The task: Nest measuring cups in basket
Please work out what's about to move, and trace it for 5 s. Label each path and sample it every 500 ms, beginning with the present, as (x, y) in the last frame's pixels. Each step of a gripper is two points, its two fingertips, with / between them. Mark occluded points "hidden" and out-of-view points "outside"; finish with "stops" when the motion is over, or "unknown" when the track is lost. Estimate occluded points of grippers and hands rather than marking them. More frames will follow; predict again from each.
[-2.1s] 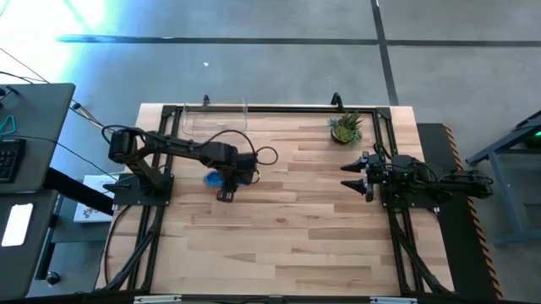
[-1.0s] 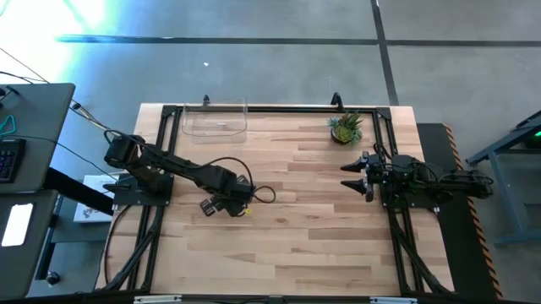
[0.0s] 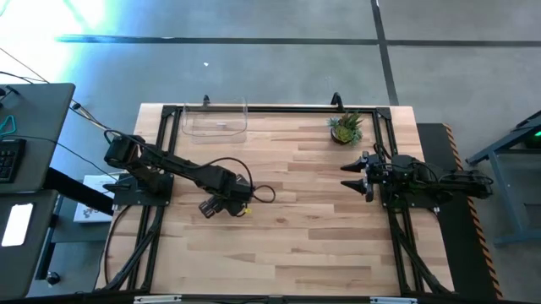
robot's left gripper: (233, 198)/(224, 205) (236, 196)/(226, 205) (236, 188)/(231, 201) (238, 178)/(246, 186) (230, 185)/(243, 187) (218, 200)/(231, 197) (218, 201)/(234, 195) stops

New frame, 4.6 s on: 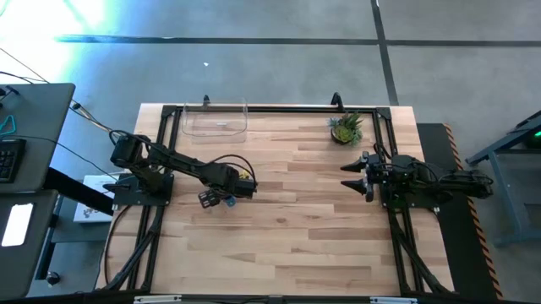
blue measuring cup: (222, 190) (222, 189) (222, 188) (222, 188) (224, 187) hidden hidden hidden (236, 170) stops
stack of coral and yellow measuring cups: (240, 181) (240, 181) (240, 181) (240, 181) hidden hidden (240, 180) (239, 175) (239, 170) stops
robot's left gripper: (220, 199)/(235, 192) (220, 198)/(233, 192) (223, 197)/(230, 195) (223, 198)/(230, 196) (222, 197)/(229, 197) (223, 192)/(229, 195) (225, 184)/(228, 189) (224, 178)/(227, 184) (222, 173)/(224, 178) stops

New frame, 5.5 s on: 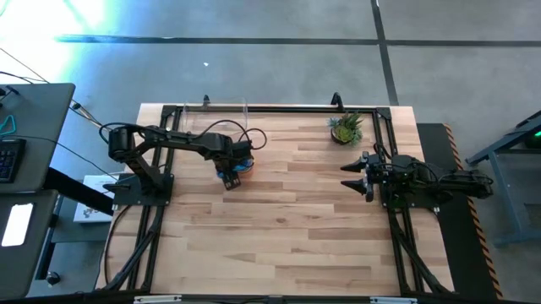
robot's left gripper: (228, 168)/(232, 178) (228, 169)/(231, 176) (228, 165)/(231, 172) (228, 165)/(232, 173) (229, 162)/(234, 173) (228, 159)/(233, 169) (229, 161)/(232, 168) (228, 162)/(231, 168) (226, 159)/(229, 165) stops

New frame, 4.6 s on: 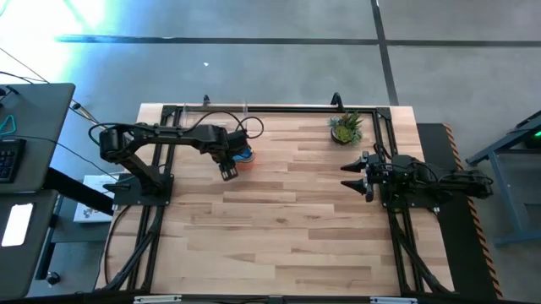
robot's left gripper: (227, 158)/(229, 164) (228, 157)/(230, 163) (227, 159)/(229, 167) (228, 162)/(232, 170) (231, 159)/(237, 171) (232, 149)/(243, 163) (235, 147)/(245, 163) (235, 148)/(248, 162) (236, 151)/(248, 164) stops

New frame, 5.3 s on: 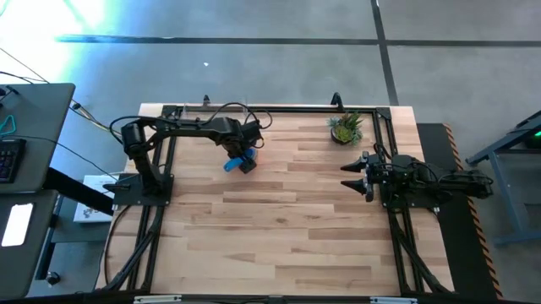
robot's left gripper: (237, 153)/(247, 166) (238, 155)/(245, 164) (240, 157)/(244, 163) (239, 157)/(243, 163) (240, 157)/(243, 163) (240, 155)/(243, 161) (240, 156)/(243, 161) (239, 157)/(244, 163) (240, 158)/(244, 164) (234, 149)/(241, 156) (234, 149)/(239, 151)

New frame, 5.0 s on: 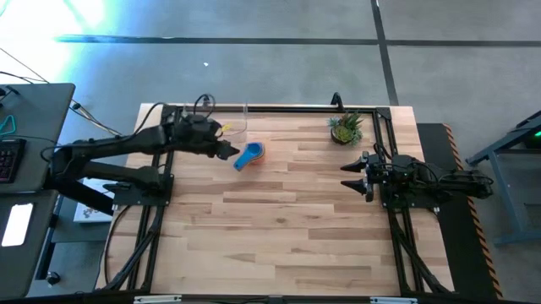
robot's left gripper: (234, 149)/(239, 151) (235, 157)/(240, 157) (226, 155)/(233, 157) (226, 157)/(233, 159) (231, 145)/(238, 146) (233, 148)/(240, 149) (231, 158)/(239, 159) (237, 154)/(245, 157) (239, 155)/(248, 161) (235, 154)/(247, 163) (235, 158)/(249, 168)

